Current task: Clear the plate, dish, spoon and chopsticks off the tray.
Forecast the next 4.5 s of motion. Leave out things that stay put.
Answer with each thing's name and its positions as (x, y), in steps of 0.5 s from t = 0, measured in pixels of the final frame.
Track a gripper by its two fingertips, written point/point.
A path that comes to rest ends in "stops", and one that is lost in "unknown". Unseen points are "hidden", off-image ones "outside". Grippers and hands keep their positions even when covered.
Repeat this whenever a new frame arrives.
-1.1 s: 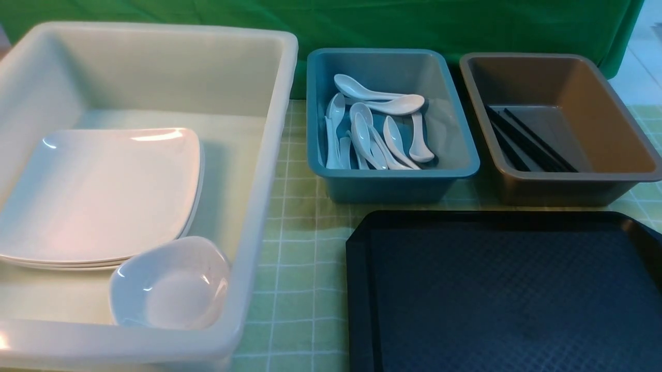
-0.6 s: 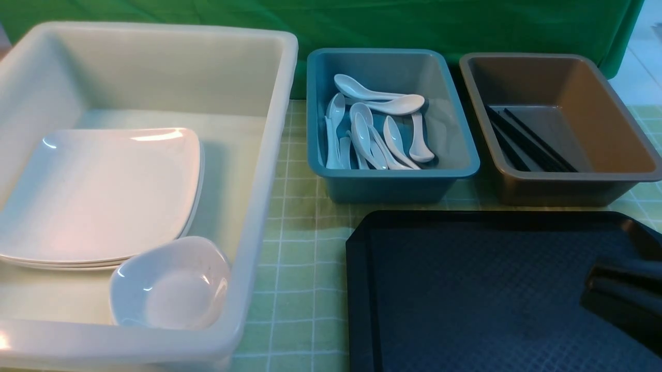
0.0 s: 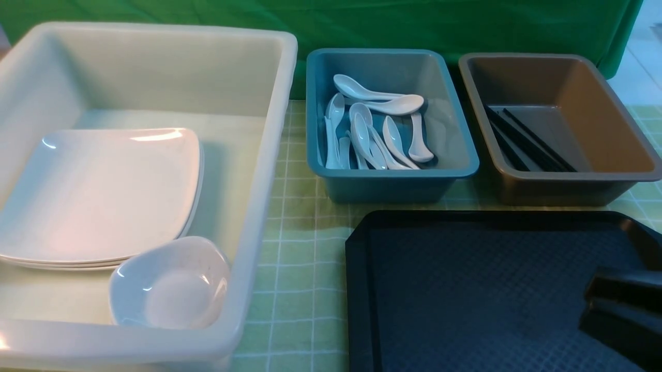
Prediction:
robot's left gripper: outside outside outside (124, 195)/(126, 195) (72, 158)/(74, 158) (12, 201)/(14, 201) (4, 298)/(6, 299) outside stops
robot's right gripper: (595, 304)/(599, 287) outside outside outside stops

